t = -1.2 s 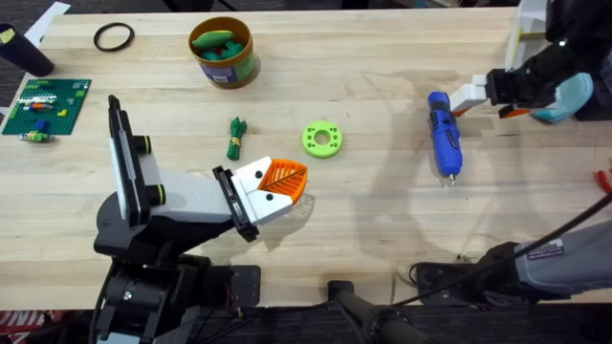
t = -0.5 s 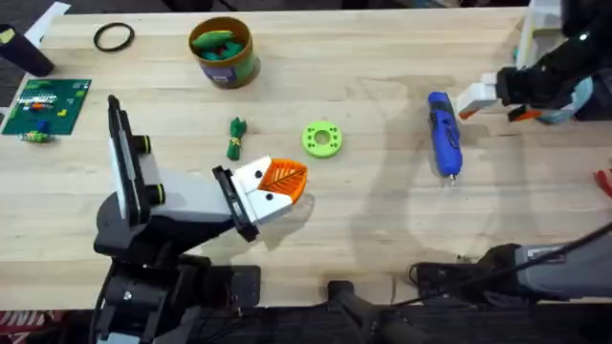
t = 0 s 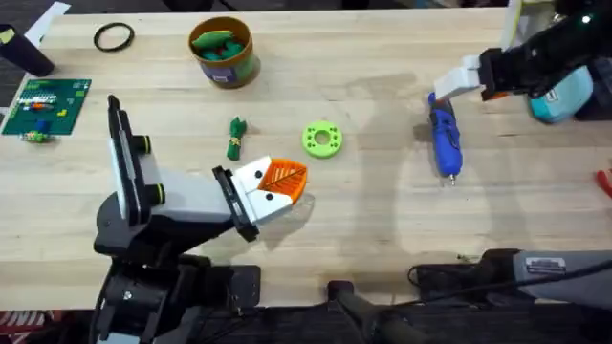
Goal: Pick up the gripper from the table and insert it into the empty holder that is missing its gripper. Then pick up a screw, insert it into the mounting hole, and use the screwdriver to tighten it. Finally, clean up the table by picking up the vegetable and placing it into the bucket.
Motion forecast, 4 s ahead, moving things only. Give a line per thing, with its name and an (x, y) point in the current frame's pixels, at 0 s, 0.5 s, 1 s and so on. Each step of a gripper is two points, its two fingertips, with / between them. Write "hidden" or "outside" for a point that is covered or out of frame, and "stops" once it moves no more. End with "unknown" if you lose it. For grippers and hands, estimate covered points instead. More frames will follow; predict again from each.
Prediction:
blue electric screwdriver: (446, 137) (446, 137) (446, 137) (446, 137) (446, 137) (446, 137) (442, 136) (452, 105) (462, 75)
right gripper: (435, 101)/(484, 99) (429, 114)/(474, 113) (423, 119)/(467, 119) (420, 124)/(464, 124) (418, 128)/(462, 128) (417, 129)/(460, 127) (428, 126)/(450, 126) (439, 92)/(462, 93) (450, 58)/(473, 60)

